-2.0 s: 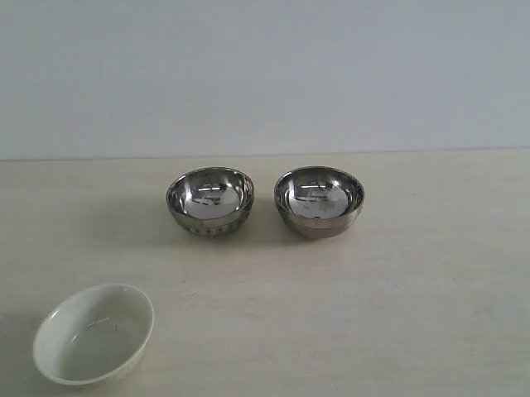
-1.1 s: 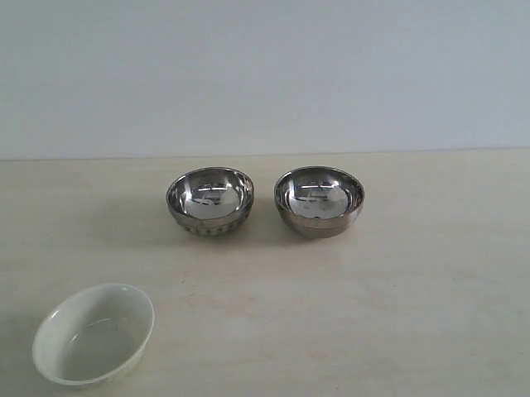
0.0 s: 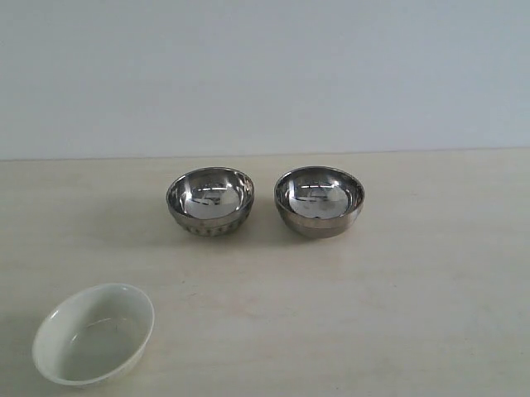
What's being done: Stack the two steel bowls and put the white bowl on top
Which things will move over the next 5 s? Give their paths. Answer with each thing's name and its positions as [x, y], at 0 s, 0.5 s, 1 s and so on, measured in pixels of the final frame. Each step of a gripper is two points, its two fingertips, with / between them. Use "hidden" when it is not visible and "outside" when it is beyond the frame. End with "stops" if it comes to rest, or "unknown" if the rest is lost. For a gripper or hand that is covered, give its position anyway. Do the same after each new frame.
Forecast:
smooth steel bowl: [319, 202] [319, 202] [318, 202] [317, 201] [316, 201] [324, 178] [342, 170] [344, 219] [268, 261] [255, 286] [242, 290]
robot's right gripper: outside [410, 95]/[446, 104] [342, 173]/[373, 179] [336, 196]/[364, 200] [350, 197]/[351, 197] [356, 179]/[356, 179] [381, 162]/[382, 162] [407, 214]/[408, 214] [311, 251]/[311, 251] [307, 281]/[308, 281] [284, 277]/[284, 277]

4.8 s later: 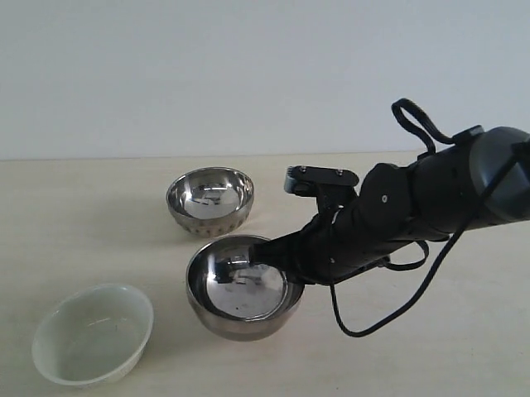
robot's right gripper: [290, 276]/[291, 276] [285, 285]/[285, 285] [283, 275]/[284, 275] [282, 267]/[283, 267] [270, 268]/[296, 267] [267, 257]/[293, 257] [250, 169]/[275, 172] [234, 182]/[257, 181] [243, 194]/[265, 191] [246, 198]/[260, 197] [250, 196]/[251, 196]

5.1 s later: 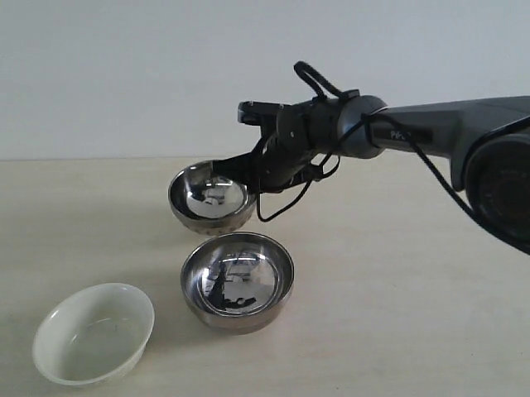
steel bowl with dimpled base: [212, 198] [222, 215] [232, 233] [236, 241] [237, 252] [238, 264] [238, 268] [231, 269] [230, 273] [227, 265] [231, 269]
robot's right gripper: [251, 189]/[251, 189] [269, 159]/[270, 159] [283, 207]/[284, 207] [282, 226]/[283, 226] [282, 242]/[282, 242] [282, 249]/[283, 249] [281, 251]/[282, 251] [271, 251]/[271, 251] [272, 256]/[272, 256] [271, 260]/[272, 260] [274, 264]/[274, 264]

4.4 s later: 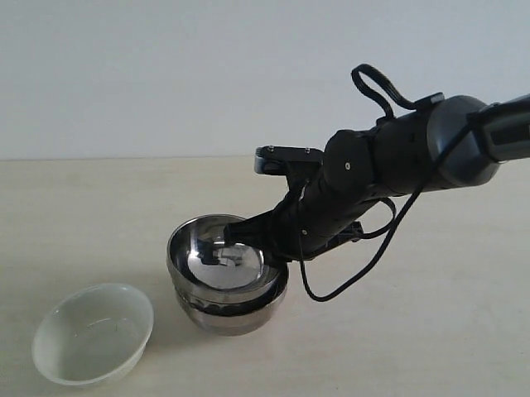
steel bowl with dimpled base: [226, 265] [230, 268] [234, 272] [238, 275] stops
robot's right gripper: [271, 260]/[272, 260] [273, 264]/[274, 264] [268, 263]/[283, 262] [266, 257]/[291, 254] [276, 242]/[301, 237] [270, 186]/[296, 178] [172, 218]/[201, 202] [106, 250]/[134, 231] [91, 278]/[115, 257] [109, 299]/[130, 278] [114, 309]/[134, 287]

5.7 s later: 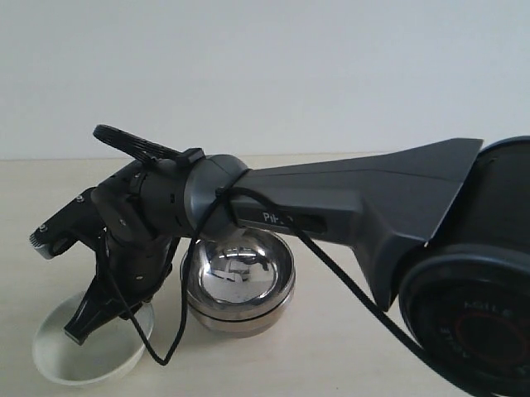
smooth steel bowl: [238, 285] [238, 285] [238, 285] [240, 285] [242, 285] [242, 285] [244, 286] [250, 287] stops
steel bowl with dimpled base: [238, 275] [238, 275] [238, 275] [240, 275] [241, 275] [241, 275] [243, 276] [250, 277] stops
white bowl: [94, 334] [87, 341] [99, 321] [110, 314] [115, 313] [115, 313] [115, 313] [106, 309] [107, 290] [119, 244] [168, 224]
robot's right gripper: [117, 313]/[136, 292] [126, 303]/[128, 301] [117, 273]/[117, 272] [117, 269]/[117, 269] [126, 267]/[144, 251] [127, 275]/[154, 249] [145, 287]/[169, 262] [146, 302]/[160, 288] [142, 272]/[142, 271] [130, 210]/[130, 210] [207, 193]/[208, 193]

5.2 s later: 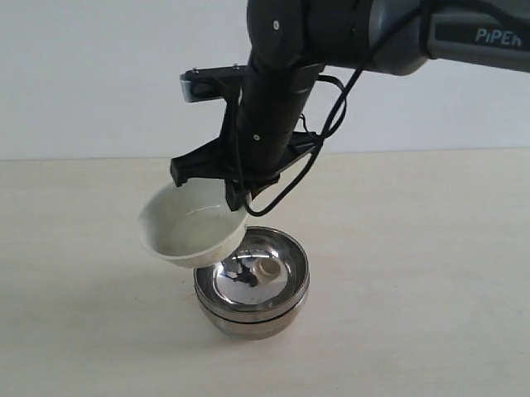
white bowl: [195, 221] [235, 241] [242, 261] [242, 261] [244, 268] [247, 273] [254, 273] [261, 272] stops
robot's right gripper: [232, 203]/[233, 203] [269, 226]/[269, 226] [274, 245]/[275, 245] [273, 243]/[274, 243] [277, 248]/[277, 248] [276, 255]/[276, 255] [268, 264]/[292, 256] [287, 224]/[312, 215] [340, 185]/[340, 185] [421, 246]/[421, 246] outside

